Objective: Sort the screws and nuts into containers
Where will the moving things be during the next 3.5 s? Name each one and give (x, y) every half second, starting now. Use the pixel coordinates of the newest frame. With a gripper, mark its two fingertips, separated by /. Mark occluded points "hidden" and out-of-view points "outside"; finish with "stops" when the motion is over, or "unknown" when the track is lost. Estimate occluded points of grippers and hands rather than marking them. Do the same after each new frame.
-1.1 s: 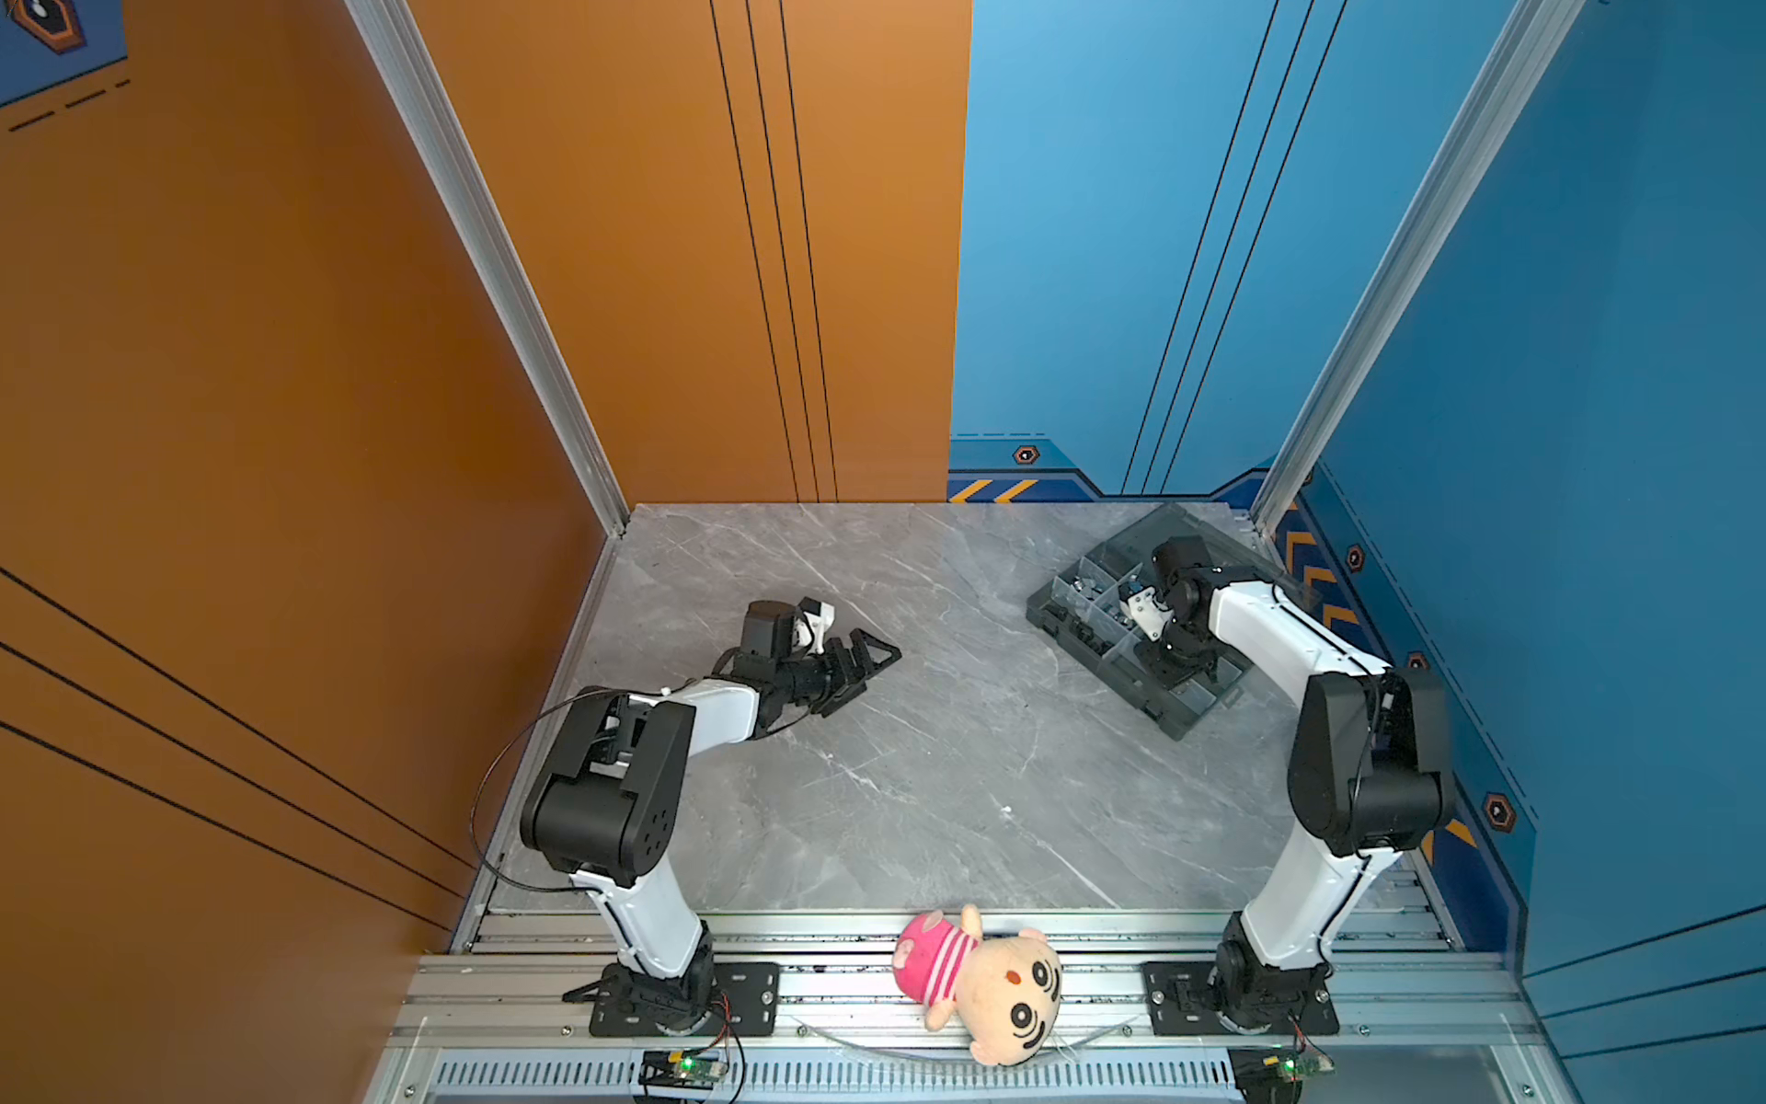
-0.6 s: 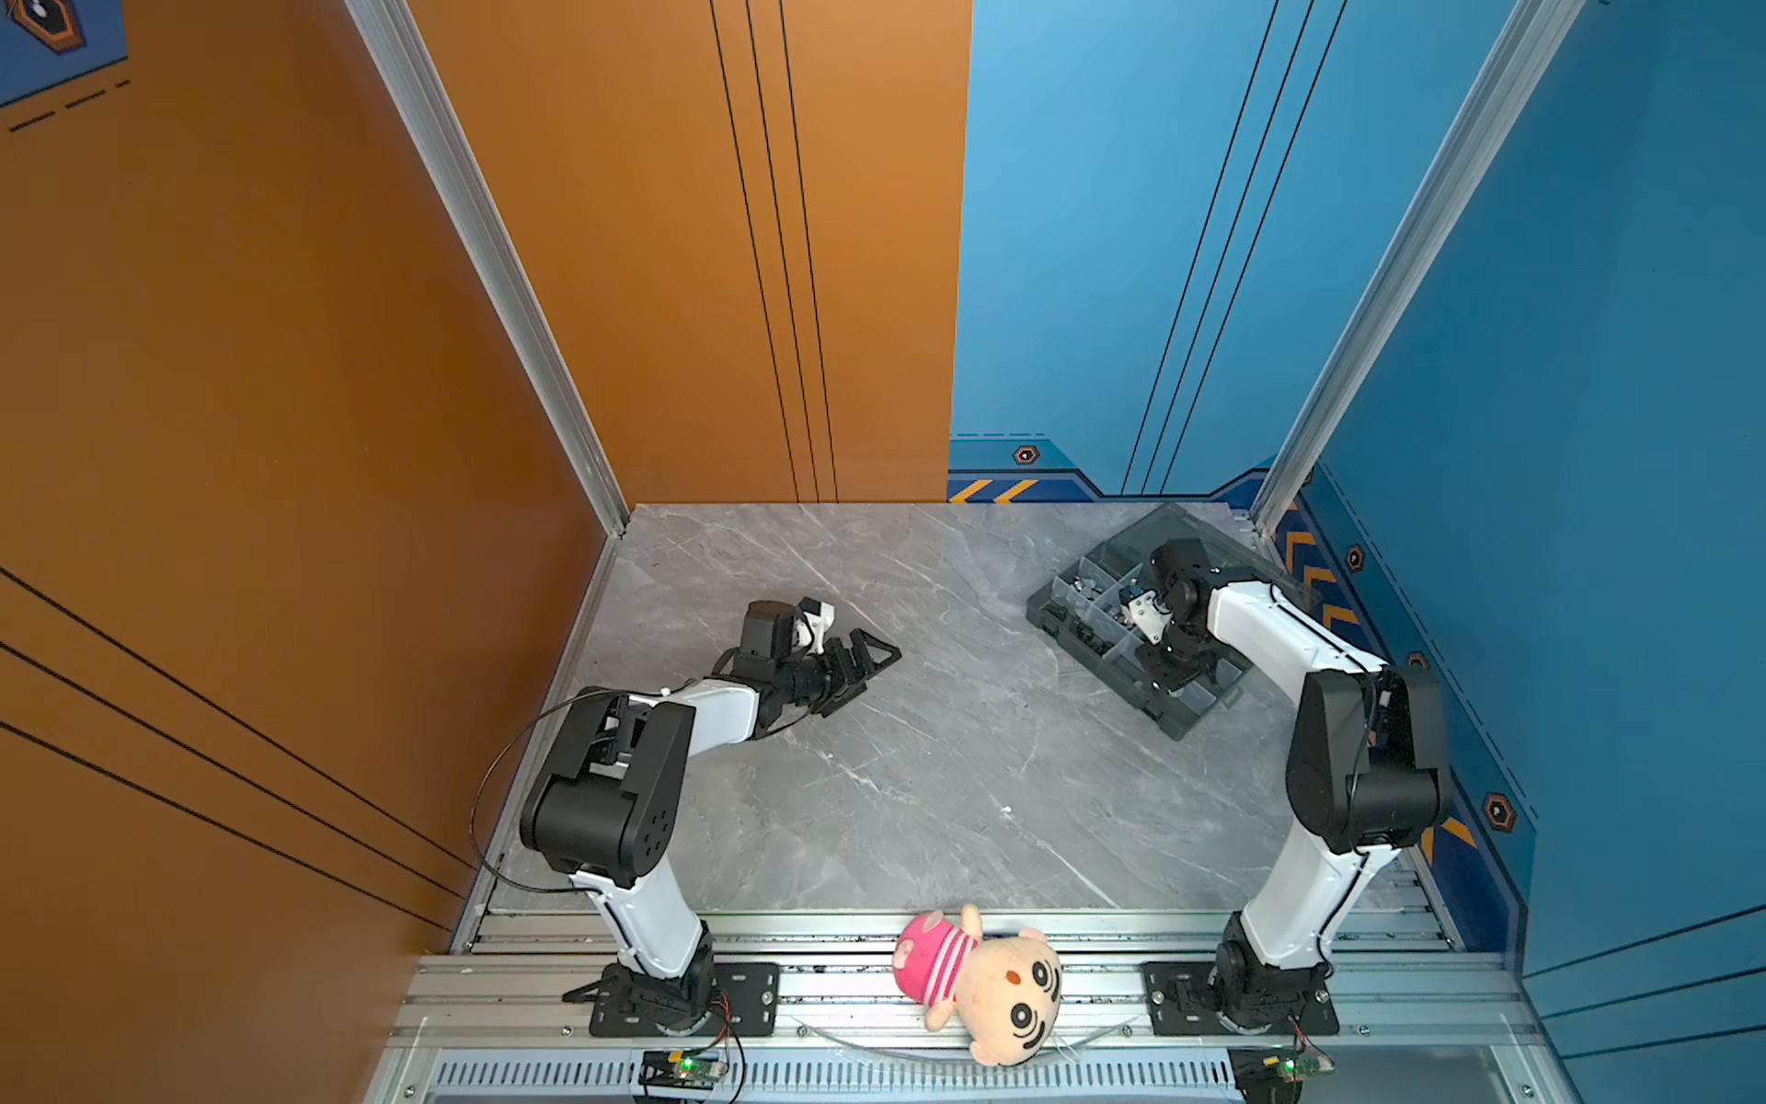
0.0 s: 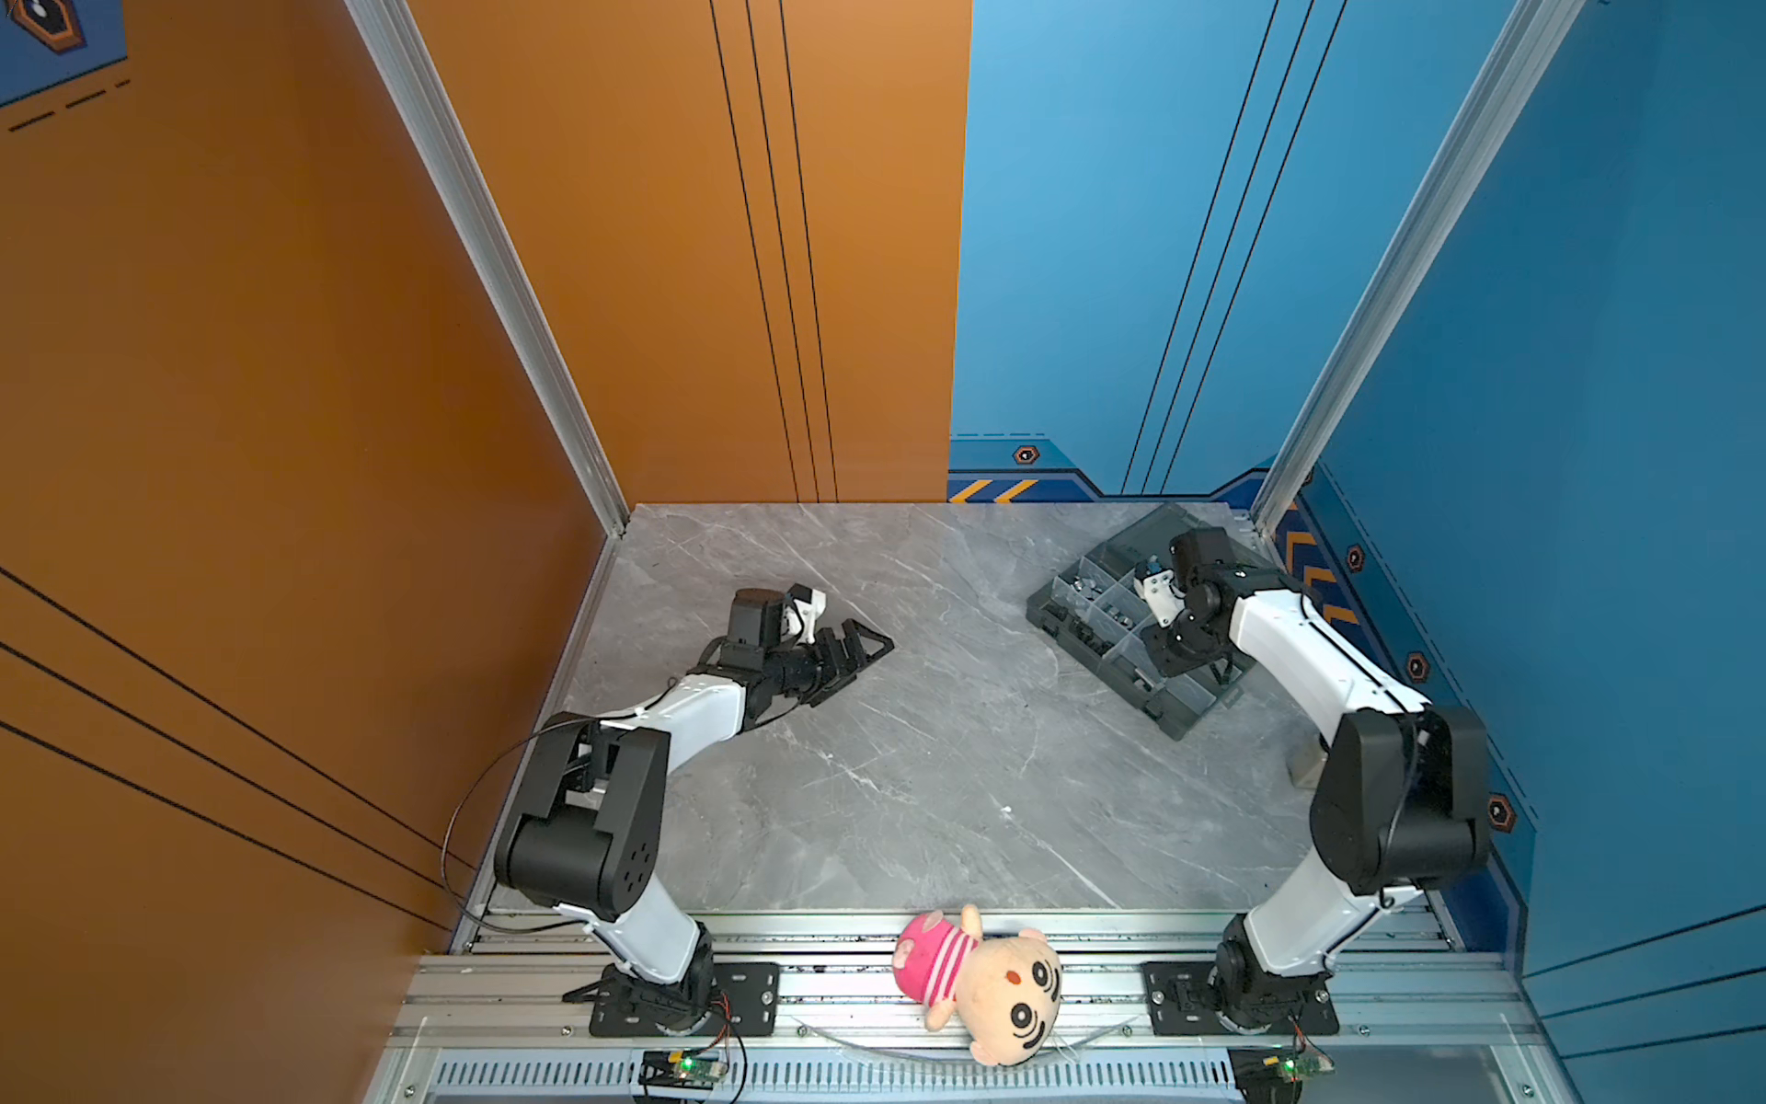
robot's left gripper: (855, 673)/(891, 645) (806, 631)/(858, 616) (744, 636)/(806, 627) (689, 638)/(756, 631) (664, 683)/(729, 669) (693, 668)/(758, 664) stops

